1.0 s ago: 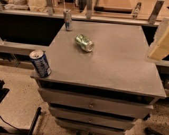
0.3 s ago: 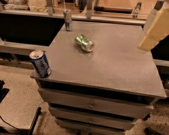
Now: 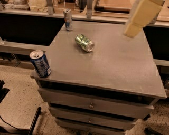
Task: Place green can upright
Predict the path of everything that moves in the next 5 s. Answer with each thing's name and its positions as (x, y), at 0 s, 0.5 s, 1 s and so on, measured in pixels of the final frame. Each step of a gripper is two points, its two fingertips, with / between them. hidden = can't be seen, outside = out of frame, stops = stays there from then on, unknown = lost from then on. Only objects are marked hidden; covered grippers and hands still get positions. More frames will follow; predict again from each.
robot gripper: (126, 39)/(158, 4) (106, 27)/(132, 0) (86, 27)/(110, 1) (72, 30)/(96, 5) (68, 36)/(94, 14) (67, 40)/(91, 18) (66, 44)/(89, 23) (66, 47)/(88, 28) (69, 50)/(91, 32) (75, 48)/(89, 35) (77, 44)/(87, 34)

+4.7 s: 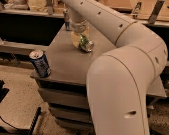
green can: (84, 43) (84, 39) (84, 35) (81, 32) (81, 30) (85, 30) (82, 39) (79, 42) (77, 44) (76, 46) (79, 50)
robot gripper: (77, 47)/(88, 37) (77, 42)/(87, 32) (76, 36)/(87, 28) (73, 32)/(81, 24) (74, 30)/(81, 21) (77, 29)/(84, 21) (76, 37)/(83, 30) (74, 42)/(81, 34) (72, 45)/(79, 35) (70, 49)/(79, 36) (69, 57)/(82, 39)

